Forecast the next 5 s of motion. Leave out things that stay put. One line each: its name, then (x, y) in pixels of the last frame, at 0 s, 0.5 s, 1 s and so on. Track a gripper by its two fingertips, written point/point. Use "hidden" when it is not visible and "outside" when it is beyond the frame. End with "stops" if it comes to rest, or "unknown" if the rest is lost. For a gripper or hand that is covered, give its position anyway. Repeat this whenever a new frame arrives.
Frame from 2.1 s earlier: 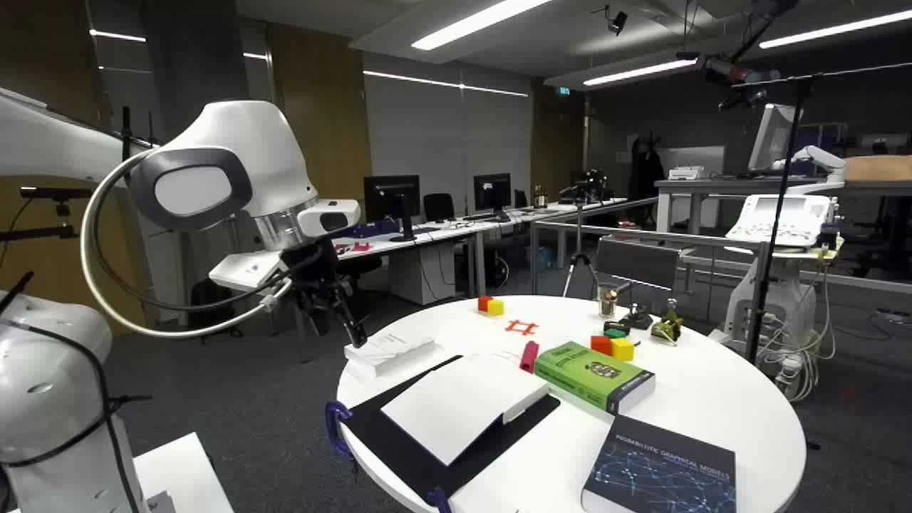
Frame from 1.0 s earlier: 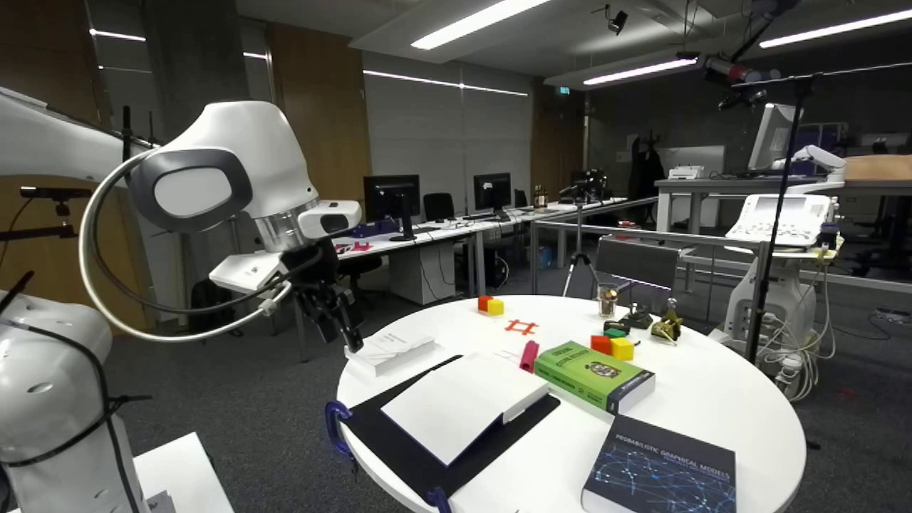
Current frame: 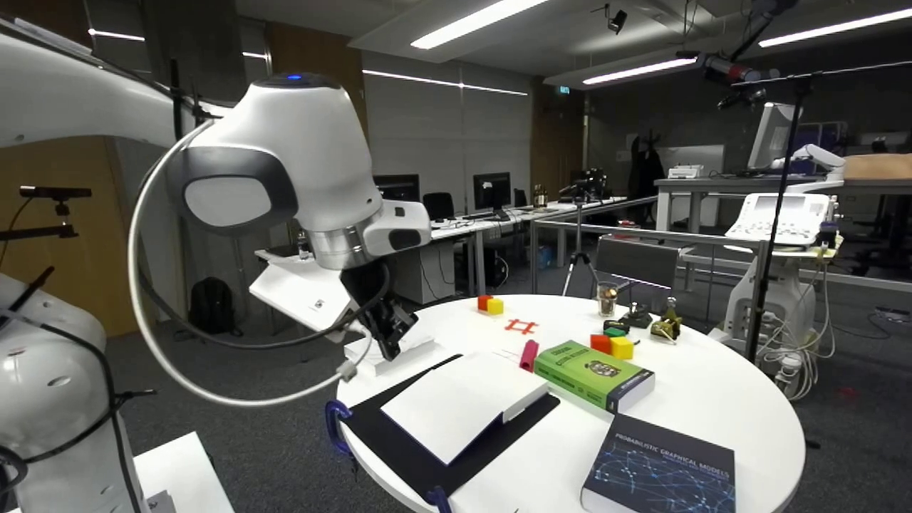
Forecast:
gripper: (394, 358)/(393, 358) (419, 357)/(418, 356) (432, 371)/(432, 370) (455, 396)/(455, 396) (483, 402)/(483, 402) (500, 379)/(500, 378) (490, 375)/(490, 375) (478, 401)/(478, 400) (479, 417)/(478, 416) stops

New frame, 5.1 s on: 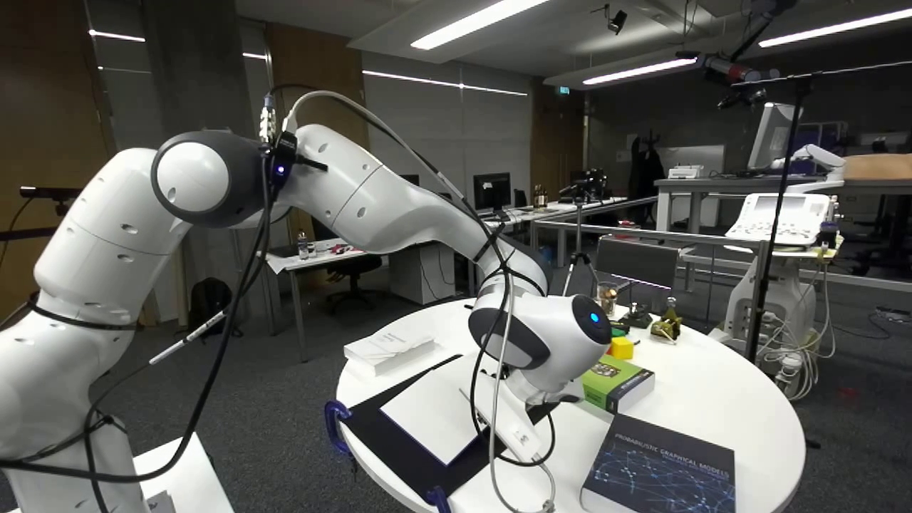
gripper: (482, 422)/(482, 421) (497, 431)/(496, 431) (506, 426)/(506, 426) (504, 426)/(504, 426) (500, 423)/(500, 423) (497, 429)/(497, 428) stops

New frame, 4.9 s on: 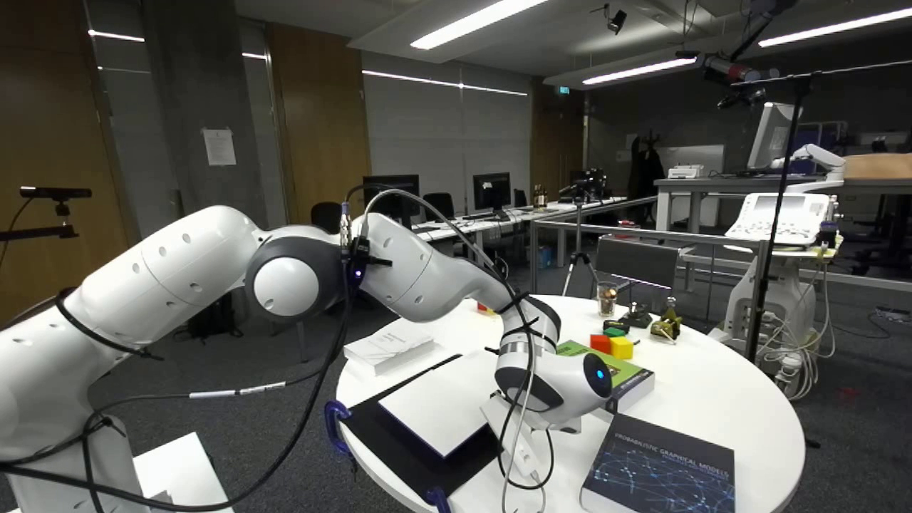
blue hardcover book: (463, 402) (463, 402) (463, 403) (463, 403) (463, 403) (462, 403) (462, 403) (462, 399) (462, 393) (470, 380) (478, 372)
gripper: (490, 432)/(490, 432) (494, 430)/(493, 430) (495, 425)/(495, 425) (495, 425)/(495, 425) (494, 426)/(494, 425) (492, 430)/(491, 429) (484, 435)/(484, 435) (483, 433)/(483, 432) (486, 428)/(486, 428) (484, 413)/(484, 413) (483, 399)/(483, 399)

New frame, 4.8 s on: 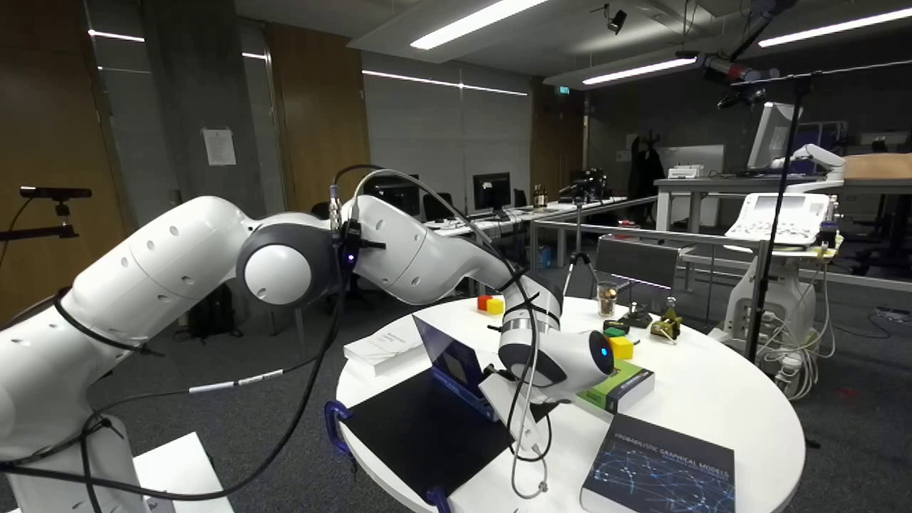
gripper: (482, 404)/(482, 403) (487, 392)/(486, 392) (493, 379)/(493, 379) (502, 372)/(502, 372) (522, 367)/(522, 367) (550, 359)/(550, 359) (547, 375)/(547, 374) (548, 372)/(548, 372) (541, 348)/(540, 347) (530, 331)/(530, 331) (530, 332)/(529, 332)

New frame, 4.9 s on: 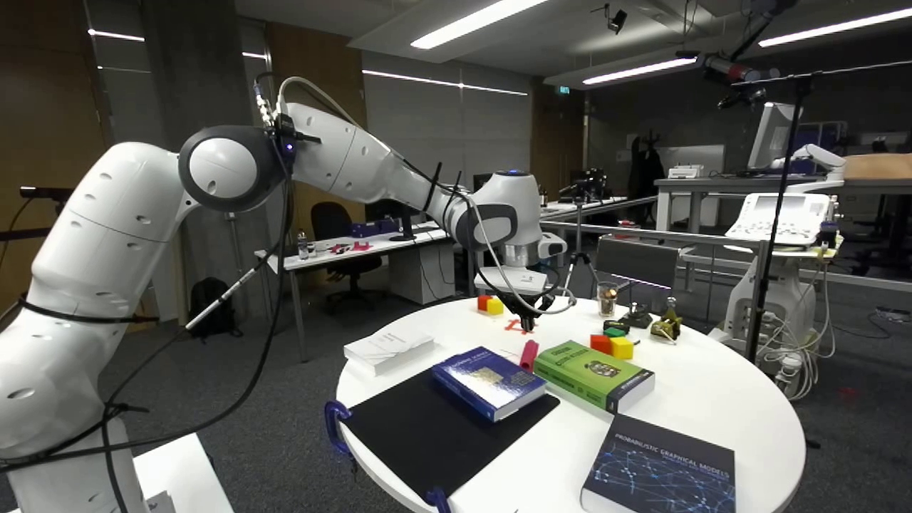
gripper: (531, 331)/(530, 331) (529, 334)/(529, 334) (529, 334)/(529, 334) (535, 338)/(534, 338) (545, 334)/(545, 334) (552, 331)/(552, 331) (546, 334)/(545, 334) (530, 337)/(530, 337) (525, 346)/(525, 346) (537, 351)/(537, 350) (539, 359)/(539, 359)

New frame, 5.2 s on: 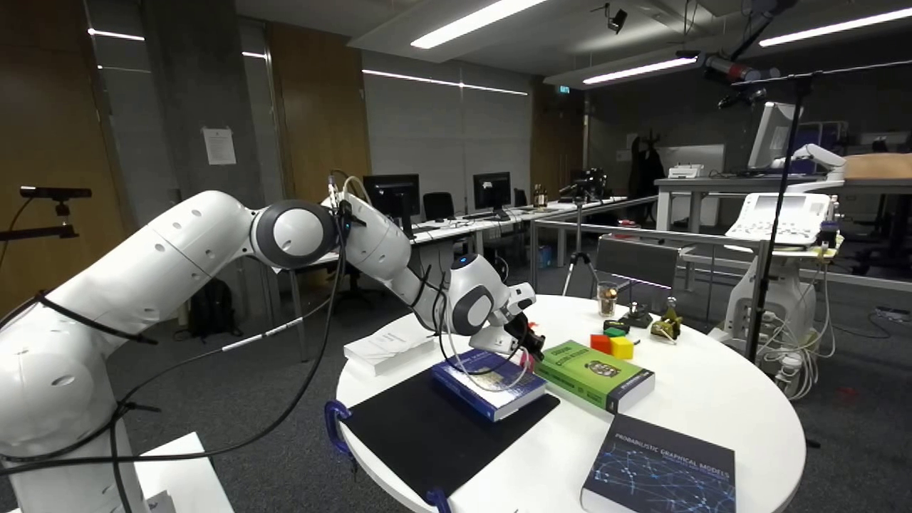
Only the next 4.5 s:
gripper: (541, 359)/(541, 359) (545, 356)/(545, 356) (542, 355)/(542, 355) (531, 361)/(531, 361) (527, 368)/(527, 367) (523, 365)/(522, 365) (521, 364)/(520, 364) (525, 373)/(525, 373) (520, 374)/(519, 373) (513, 375)/(512, 375)

